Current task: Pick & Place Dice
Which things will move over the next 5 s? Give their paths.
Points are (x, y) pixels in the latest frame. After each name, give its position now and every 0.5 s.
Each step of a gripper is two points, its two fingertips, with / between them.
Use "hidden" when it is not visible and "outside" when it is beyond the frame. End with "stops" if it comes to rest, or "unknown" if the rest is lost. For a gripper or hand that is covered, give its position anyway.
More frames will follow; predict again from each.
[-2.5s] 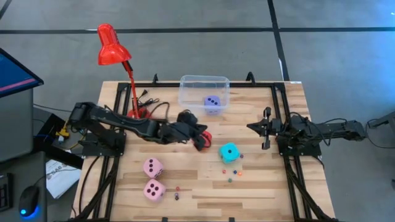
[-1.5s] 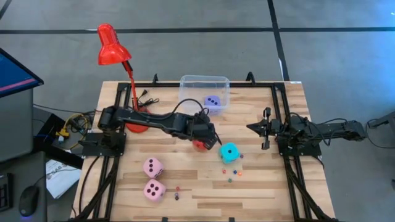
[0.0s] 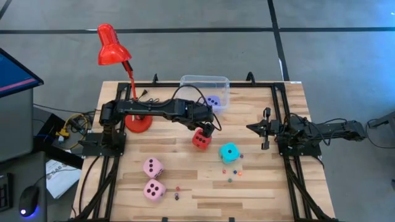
robot's left gripper: (194, 123)/(208, 131) (197, 127)/(211, 136) (197, 131)/(210, 139) (197, 131)/(210, 139) (197, 132)/(210, 140) (196, 132)/(209, 140) (195, 130)/(209, 138) (193, 133)/(208, 138) (196, 131)/(210, 136) (197, 134)/(211, 138) (195, 135)/(209, 140)

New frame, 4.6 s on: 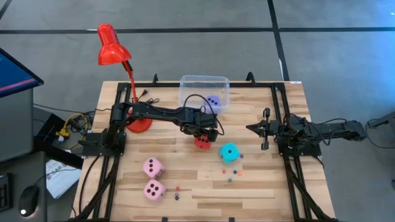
robot's left gripper: (197, 134)/(211, 139) (195, 135)/(209, 140) (196, 135)/(210, 141) (190, 133)/(205, 138) (190, 131)/(204, 137) (203, 134)/(215, 140) (215, 134)/(227, 141) (195, 127)/(208, 136) stops

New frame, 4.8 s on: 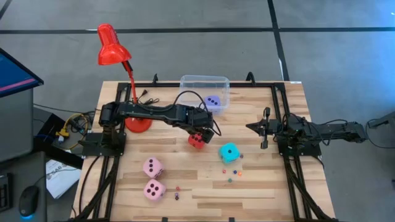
large red die: (197, 139) (197, 139) (197, 139) (197, 140) (197, 140) (198, 141) (199, 137) (205, 115) (197, 89) (199, 94) (197, 98)
robot's left gripper: (194, 126)/(207, 134) (192, 127)/(205, 136) (192, 130)/(205, 139) (192, 130)/(205, 139) (192, 134)/(205, 142) (192, 135)/(205, 143) (195, 135)/(207, 142) (196, 109)/(209, 116) (189, 87)/(203, 91) (192, 92)/(205, 95) (190, 98)/(203, 101)

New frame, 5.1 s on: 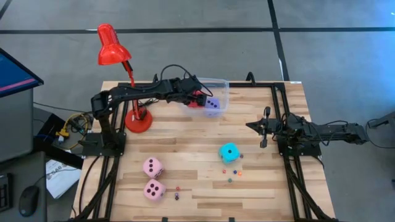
large red die: (196, 99) (194, 97) (195, 97) (195, 96) (195, 95) (198, 93) (198, 92) (197, 91) (197, 91) (196, 94) (194, 98)
robot's left gripper: (189, 98)/(202, 100) (187, 94)/(201, 97) (187, 95)/(201, 98) (188, 93)/(202, 95) (188, 93)/(201, 96) (190, 91)/(204, 95) (192, 87)/(202, 97) (193, 83)/(199, 98) (194, 80)/(199, 96) (192, 89)/(195, 103) (191, 91)/(194, 106)
robot's right gripper: (246, 124)/(246, 124) (246, 124)/(246, 124) (246, 124)/(246, 124) (246, 124)/(246, 124) (246, 123)/(246, 123) (242, 116)/(242, 116) (230, 108)/(230, 108) (219, 89)/(219, 89) (215, 89)/(215, 89) (214, 87)/(214, 87) (202, 92)/(202, 92)

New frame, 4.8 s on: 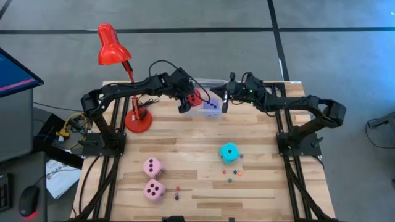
large red die: (194, 98) (194, 98) (194, 97) (193, 95) (193, 102) (193, 106) stops
robot's left gripper: (191, 91)/(193, 105) (191, 91)/(194, 106) (192, 91)/(194, 105) (193, 88)/(196, 103) (192, 88)/(195, 104) (191, 91)/(193, 106) (192, 90)/(194, 105) (195, 86)/(198, 101) (194, 91)/(197, 106) (198, 86)/(201, 101) (198, 85)/(202, 100)
robot's right gripper: (209, 89)/(209, 89) (195, 95)/(195, 95) (192, 96)/(192, 96) (193, 97)/(193, 97) (193, 97)/(193, 97) (202, 93)/(202, 93) (209, 92)/(209, 92) (210, 92)/(210, 92) (211, 89)/(211, 89) (220, 89)/(220, 89) (228, 91)/(228, 91)

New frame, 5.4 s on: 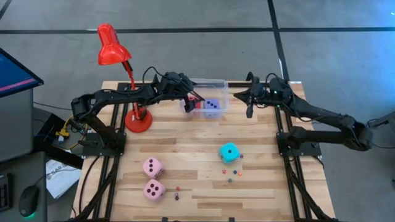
robot's left gripper: (198, 85)/(203, 100) (194, 78)/(204, 88) (193, 82)/(202, 89) (199, 83)/(208, 91) (196, 93)/(204, 97) (192, 92)/(202, 95) (200, 97)/(208, 101) (192, 100)/(202, 104) (191, 101)/(201, 105) (192, 101)/(201, 106) (193, 105)/(202, 109)
robot's right gripper: (233, 95)/(233, 95) (238, 91)/(238, 91) (239, 89)/(239, 89) (239, 89)/(239, 89) stops

